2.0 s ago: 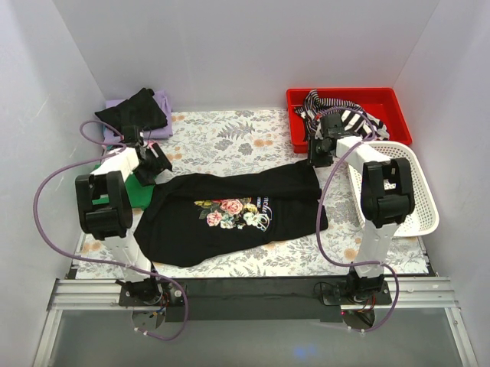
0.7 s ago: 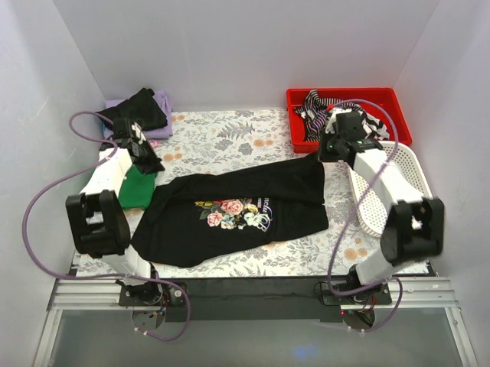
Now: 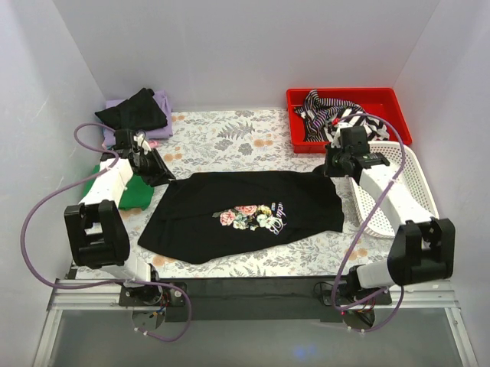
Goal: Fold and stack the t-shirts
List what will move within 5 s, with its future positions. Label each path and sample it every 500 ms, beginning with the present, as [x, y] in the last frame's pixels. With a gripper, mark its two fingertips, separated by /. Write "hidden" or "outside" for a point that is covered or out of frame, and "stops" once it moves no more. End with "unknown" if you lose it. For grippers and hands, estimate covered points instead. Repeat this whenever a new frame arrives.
robot's left gripper: [170, 181]/[175, 177] [177, 190]/[183, 187] [184, 187]/[185, 186] [173, 154]/[174, 153] [168, 170]/[176, 167] [162, 161]/[170, 157] [170, 183]/[178, 179] [168, 196]/[175, 192] [165, 196]/[171, 193] [162, 189]/[164, 188] [153, 191]/[157, 189]
robot's right gripper: [323, 171]/[323, 171] [317, 164]/[317, 164] [296, 173]/[296, 173] [300, 189]/[300, 189] [305, 174]/[305, 174] [325, 150]/[325, 150] [324, 147]/[340, 147] [302, 161]/[318, 160] [298, 165]/[314, 164] [296, 170]/[311, 168] [294, 173]/[308, 171]

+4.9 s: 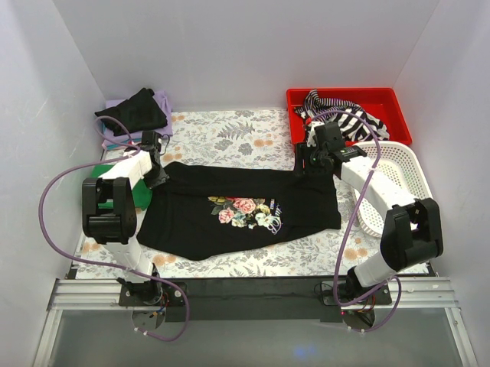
black floral t-shirt: [237, 208] [237, 208] [237, 208] [236, 214] [236, 220] [236, 223] [236, 223] [238, 223] [241, 220] [243, 220] [245, 220]
robot's left gripper: [156, 190]/[158, 189] [153, 191]/[160, 188] [187, 177]/[193, 174] [182, 184]/[188, 181] [179, 219]/[185, 216] [178, 181]/[185, 178] [179, 190]/[186, 187] [179, 189]/[186, 186] [178, 182]/[179, 181] [178, 185]/[182, 183] [168, 196]/[172, 194]
robot's right gripper: [294, 172]/[309, 170] [294, 180]/[309, 178] [289, 196]/[302, 194] [294, 201]/[309, 200] [320, 213]/[338, 213] [313, 187]/[331, 188] [314, 172]/[331, 173] [316, 169]/[317, 169] [328, 158]/[328, 158] [334, 161]/[334, 161] [331, 162]/[331, 162]

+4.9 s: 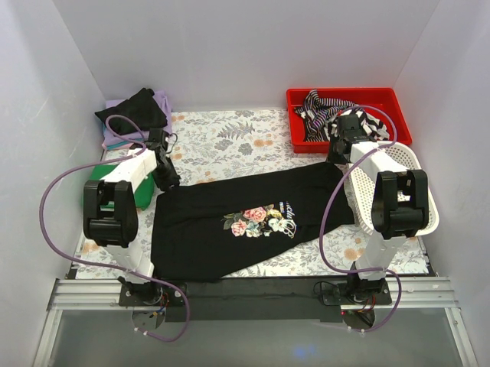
black floral t-shirt: [245, 220] [245, 220] [243, 218] [236, 211] [235, 211] [235, 211] [235, 211] [236, 211] [236, 211] [238, 214] [243, 220]
robot's left gripper: [172, 191]/[176, 190] [165, 196]/[169, 194] [167, 194]/[169, 193] [151, 167]/[157, 164] [153, 175]/[159, 173] [186, 183]/[191, 181] [230, 194]/[234, 193] [241, 201]/[245, 200] [240, 189]/[243, 188] [242, 186]/[246, 185] [240, 177]/[244, 176]
robot's right gripper: [333, 161]/[333, 161] [330, 162]/[330, 162] [329, 164]/[329, 164] [330, 167]/[330, 167] [330, 163]/[331, 163] [329, 164]/[344, 166] [290, 212]/[303, 210] [278, 234]/[291, 231] [288, 231]/[298, 229] [294, 229]/[294, 229] [307, 242]/[307, 242]

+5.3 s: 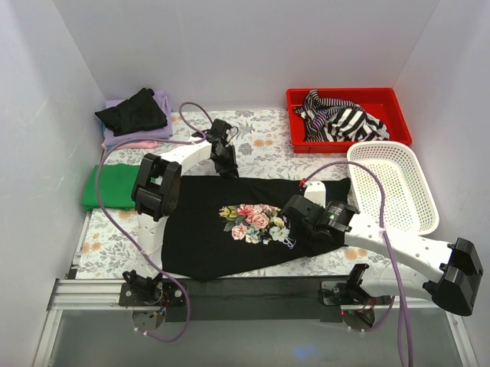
black floral t-shirt: [247, 224] [247, 224] [246, 224] [246, 224] [245, 224] [246, 222] [248, 219] [247, 214] [246, 190] [245, 169] [254, 173]
robot's left gripper: [235, 177]/[239, 176] [200, 171]/[206, 169] [178, 178]/[184, 176] [171, 181]/[176, 179] [166, 189]/[171, 186] [166, 181]/[172, 178] [172, 180]/[174, 179] [178, 176]/[179, 175] [163, 136]/[165, 135] [148, 125]/[150, 124] [118, 125]/[120, 124]
robot's right gripper: [297, 231]/[318, 230] [321, 187]/[347, 189] [323, 190]/[347, 193] [325, 191]/[349, 195] [320, 188]/[343, 192] [320, 187]/[342, 190] [328, 182]/[330, 182] [323, 182]/[323, 182] [325, 161]/[325, 161] [339, 149]/[339, 149] [365, 149]/[365, 149]

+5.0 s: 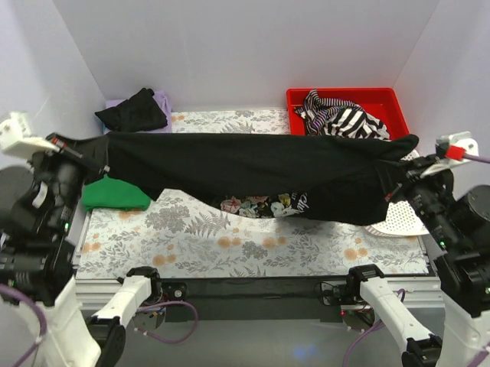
black floral t-shirt: [254, 173] [243, 227] [244, 231] [250, 220] [250, 215] [248, 210] [248, 210] [248, 210] [248, 211] [249, 214] [250, 215]
robot's left gripper: [102, 133]/[104, 132] [53, 185]/[55, 184] [115, 155]/[117, 154] [153, 162]/[154, 161] [167, 151]/[168, 150] [168, 145]/[171, 143] [169, 137]/[175, 134] [181, 196]/[184, 194] [180, 222]/[183, 221] [181, 239]/[185, 236] [178, 230]/[182, 228]
robot's right gripper: [377, 156]/[377, 156] [391, 187]/[391, 187] [346, 168]/[346, 168] [325, 175]/[325, 175] [316, 160]/[316, 160] [315, 154]/[333, 156] [318, 141]/[343, 143] [294, 210]/[316, 208] [293, 243]/[315, 244] [310, 238]/[335, 244] [312, 225]/[337, 230]

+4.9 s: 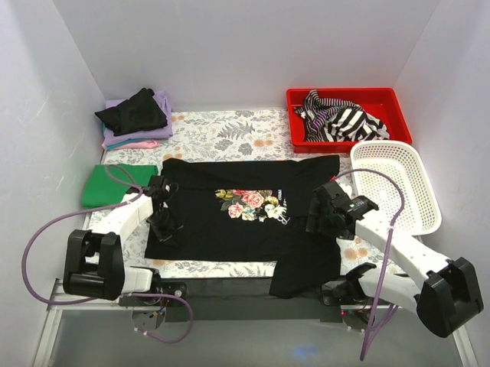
black floral t-shirt: [250, 215] [250, 215] [250, 215] [250, 215] [250, 215] [248, 213] [245, 209] [243, 206] stops
robot's left gripper: [178, 244]/[182, 242] [178, 219]/[181, 216] [182, 215]/[185, 213] [186, 207]/[189, 206] [187, 206]/[190, 205] [187, 206]/[190, 205] [187, 207]/[190, 205] [179, 217]/[182, 215] [178, 220]/[181, 219] [192, 209]/[195, 207] [196, 204]/[198, 203]
robot's right gripper: [312, 231]/[337, 236] [319, 240]/[345, 246] [322, 260]/[348, 264] [314, 266]/[338, 270] [310, 274]/[329, 278] [308, 260]/[312, 261] [314, 233]/[317, 233] [314, 212]/[319, 213] [310, 191]/[323, 192] [303, 225]/[318, 228] [294, 246]/[308, 251]

